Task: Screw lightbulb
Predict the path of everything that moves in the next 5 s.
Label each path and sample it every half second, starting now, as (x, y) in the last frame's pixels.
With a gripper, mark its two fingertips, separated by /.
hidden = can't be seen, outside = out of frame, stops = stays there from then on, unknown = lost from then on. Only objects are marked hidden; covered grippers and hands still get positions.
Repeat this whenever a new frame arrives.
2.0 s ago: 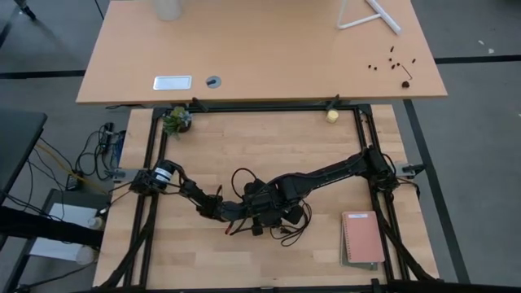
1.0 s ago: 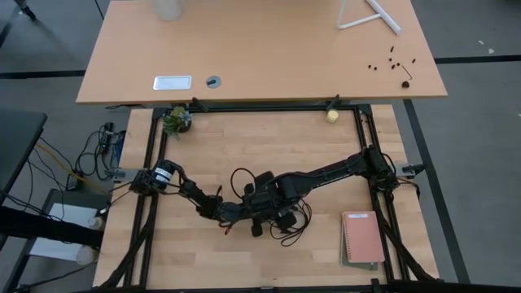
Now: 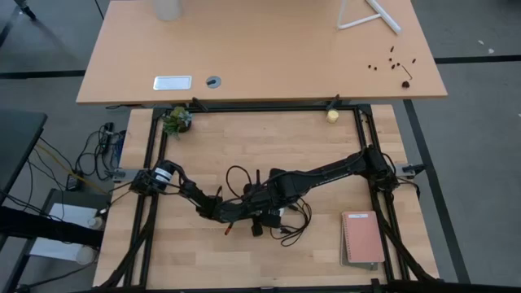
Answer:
robot's right gripper: (268, 211)/(271, 195) (265, 208)/(273, 194) (262, 205)/(272, 192) (263, 208)/(273, 190) (271, 209)/(267, 189) (278, 208)/(262, 194) (278, 206)/(260, 196) (278, 205)/(259, 196) (277, 206)/(262, 199) (276, 207)/(263, 198) (267, 214)/(260, 199)

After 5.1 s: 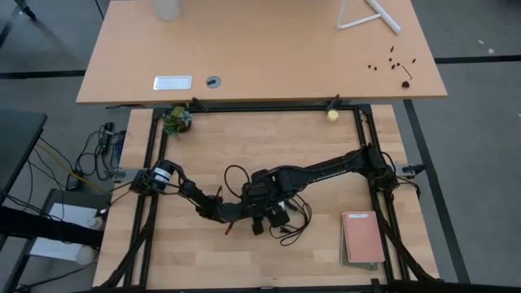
robot's right gripper: (267, 213)/(261, 199) (264, 209)/(266, 194) (262, 210)/(267, 192) (264, 211)/(267, 191) (269, 213)/(264, 193) (276, 211)/(259, 197) (277, 205)/(261, 197) (275, 208)/(262, 198) (269, 211)/(266, 196) (264, 209)/(271, 195) (265, 210)/(272, 194)

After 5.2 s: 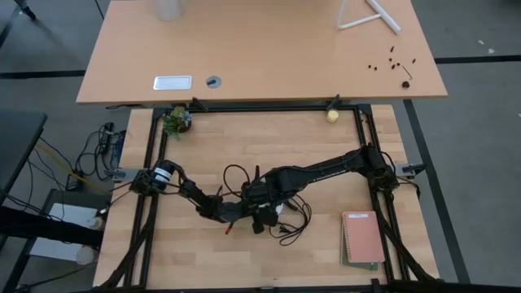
robot's right gripper: (266, 212)/(271, 192) (274, 211)/(263, 193) (278, 205)/(259, 196) (276, 203)/(262, 198) (277, 209)/(264, 200) (270, 213)/(269, 197) (265, 209)/(273, 196) (270, 212)/(268, 191) (280, 205)/(261, 196) stops

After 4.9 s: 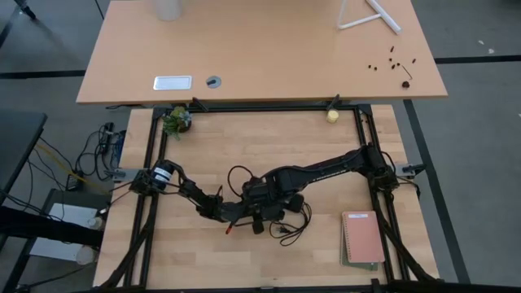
robot's right gripper: (277, 203)/(263, 197) (275, 209)/(267, 195) (268, 210)/(275, 196) (268, 210)/(275, 194) (276, 211)/(265, 192) (280, 205)/(260, 197) (276, 207)/(261, 200) (275, 210)/(264, 198) (266, 213)/(266, 197) (263, 209)/(271, 195) (264, 208)/(274, 193)

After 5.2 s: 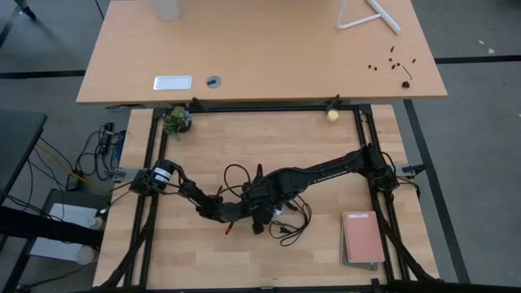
robot's right gripper: (264, 208)/(274, 193) (265, 210)/(275, 193) (271, 213)/(270, 191) (277, 210)/(264, 193) (277, 209)/(260, 198) (274, 208)/(262, 199) (265, 210)/(263, 195) (260, 208)/(266, 192) (265, 212)/(263, 192) (277, 210)/(261, 197) (279, 202)/(261, 194)

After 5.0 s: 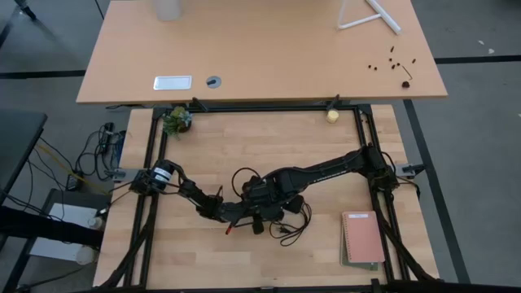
robot's right gripper: (279, 202)/(261, 194) (278, 204)/(263, 197) (275, 206)/(265, 194) (267, 208)/(271, 192) (267, 211)/(272, 193) (275, 211)/(266, 193) (278, 204)/(261, 194) (278, 204)/(260, 196) (277, 204)/(263, 198) (275, 206)/(265, 195) (269, 210)/(269, 194)

